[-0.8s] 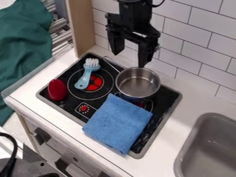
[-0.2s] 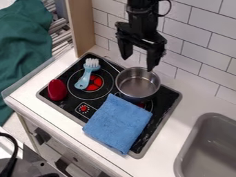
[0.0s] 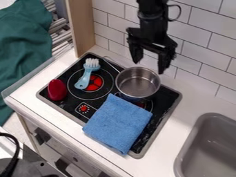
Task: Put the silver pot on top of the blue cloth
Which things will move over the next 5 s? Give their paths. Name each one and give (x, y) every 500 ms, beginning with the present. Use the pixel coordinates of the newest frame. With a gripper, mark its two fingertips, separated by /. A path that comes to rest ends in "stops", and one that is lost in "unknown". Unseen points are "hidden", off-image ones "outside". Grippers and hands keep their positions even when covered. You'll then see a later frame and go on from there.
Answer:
silver pot: (137, 84) (137, 84) (137, 84) (138, 83) (139, 81) (129, 83) (118, 85) (119, 105) (124, 118) (123, 120) (122, 121)
black robot gripper: (136, 63)/(161, 74) (142, 80)/(166, 91) (146, 91)/(167, 100) (149, 92)/(161, 98) (151, 93)/(156, 96) (146, 93)/(150, 96) (140, 94)/(145, 96) (140, 115)/(145, 117) (142, 129)/(147, 132) (140, 133)/(147, 137) (132, 109)/(157, 119)

